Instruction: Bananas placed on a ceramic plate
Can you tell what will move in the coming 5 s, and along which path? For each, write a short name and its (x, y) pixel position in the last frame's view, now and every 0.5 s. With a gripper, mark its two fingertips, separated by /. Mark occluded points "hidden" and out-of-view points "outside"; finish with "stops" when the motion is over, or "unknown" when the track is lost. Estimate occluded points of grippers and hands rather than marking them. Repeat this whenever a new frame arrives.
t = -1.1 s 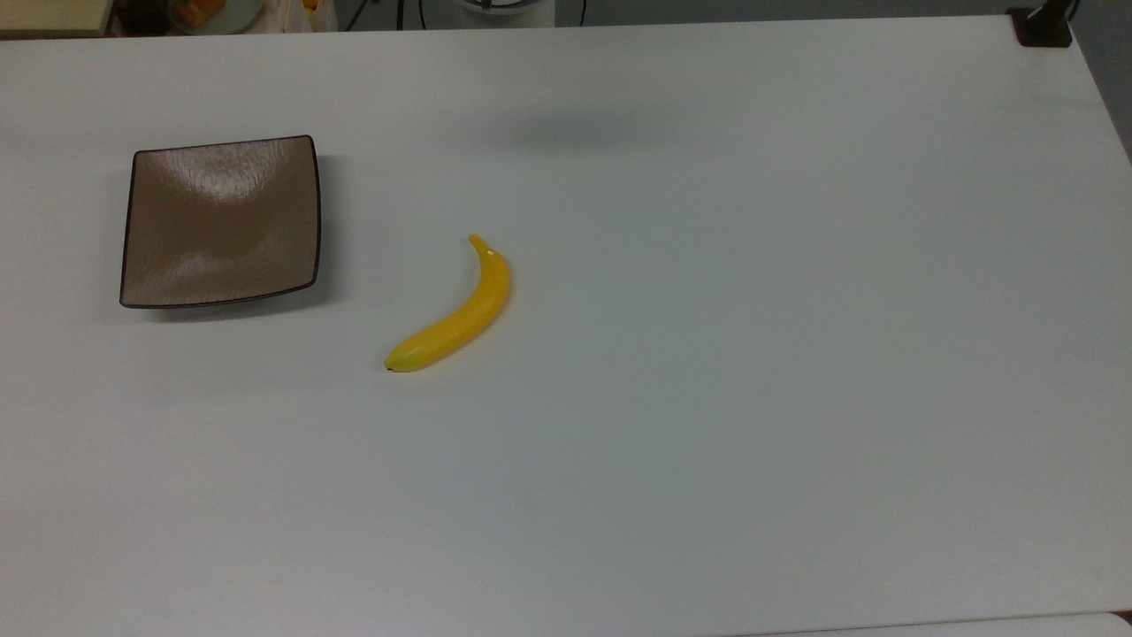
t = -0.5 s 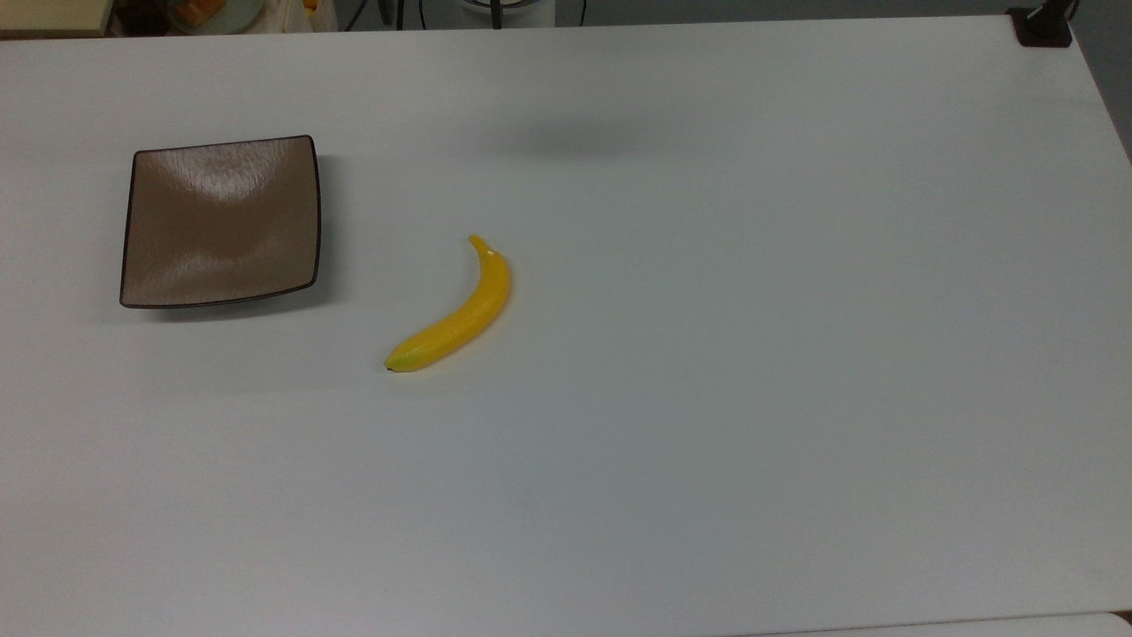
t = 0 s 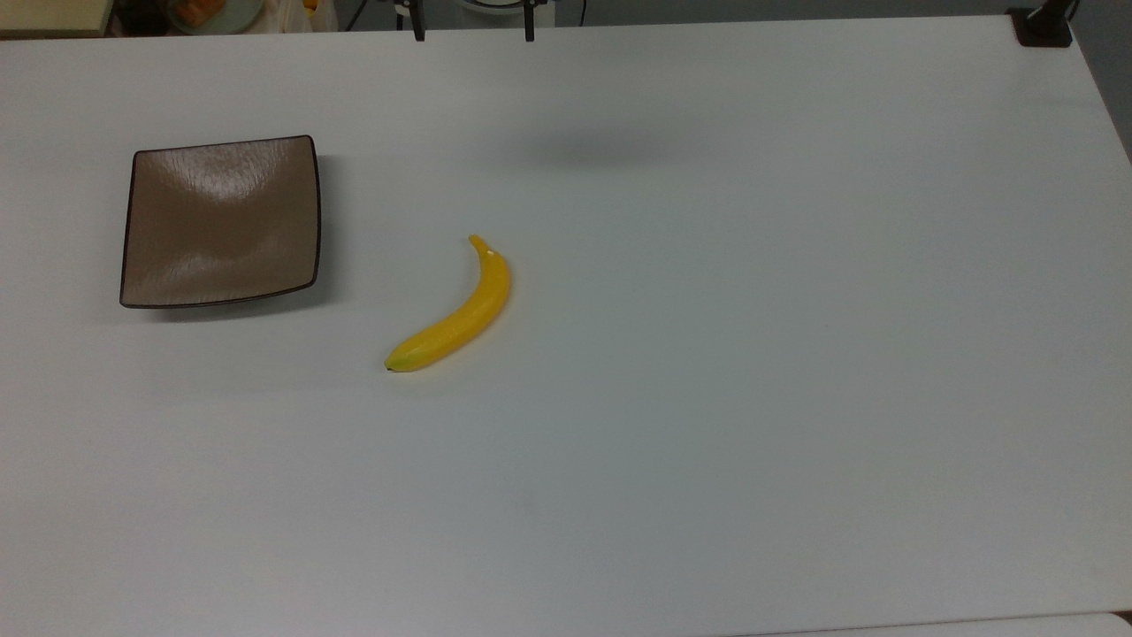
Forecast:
yellow banana: (469, 317) (469, 317) (469, 317) (469, 317) (469, 317) (469, 317) (461, 330) (454, 323) (415, 266) (325, 150) (221, 91)
gripper: (422, 36)/(521, 36) (424, 142)/(519, 146) (434, 237)/(522, 241) (441, 285)/(522, 289) (438, 297)/(513, 308) (442, 310)/(512, 322) (458, 317)/(494, 323) (461, 318)/(488, 323) (423, 258)/(453, 262) (335, 136)/(370, 138) (214, 77)/(251, 74)

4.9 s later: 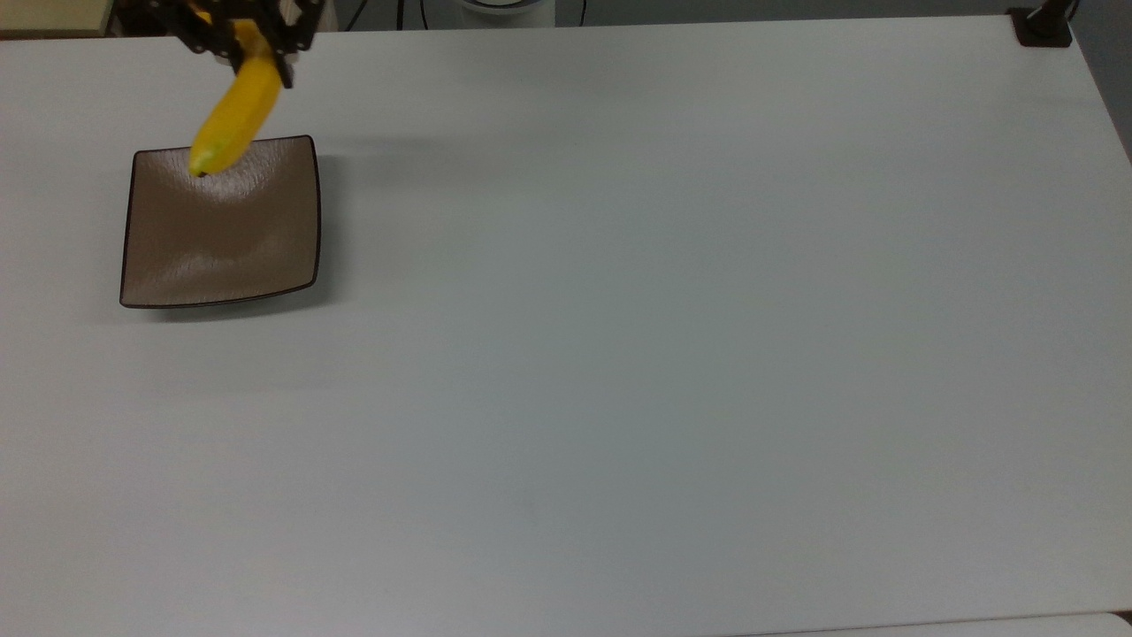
yellow banana: (242, 92) (171, 91) (143, 140) (180, 201) (207, 220) (219, 228) (233, 227) (251, 218) stops
gripper: (244, 82)/(281, 81) (173, 79)/(208, 76) (147, 130)/(179, 127) (188, 190)/(217, 187) (212, 204)/(240, 201) (222, 211)/(250, 208) (211, 210)/(259, 205) (189, 207)/(266, 199) (127, 88)/(221, 82) outside (350, 6)/(451, 4)

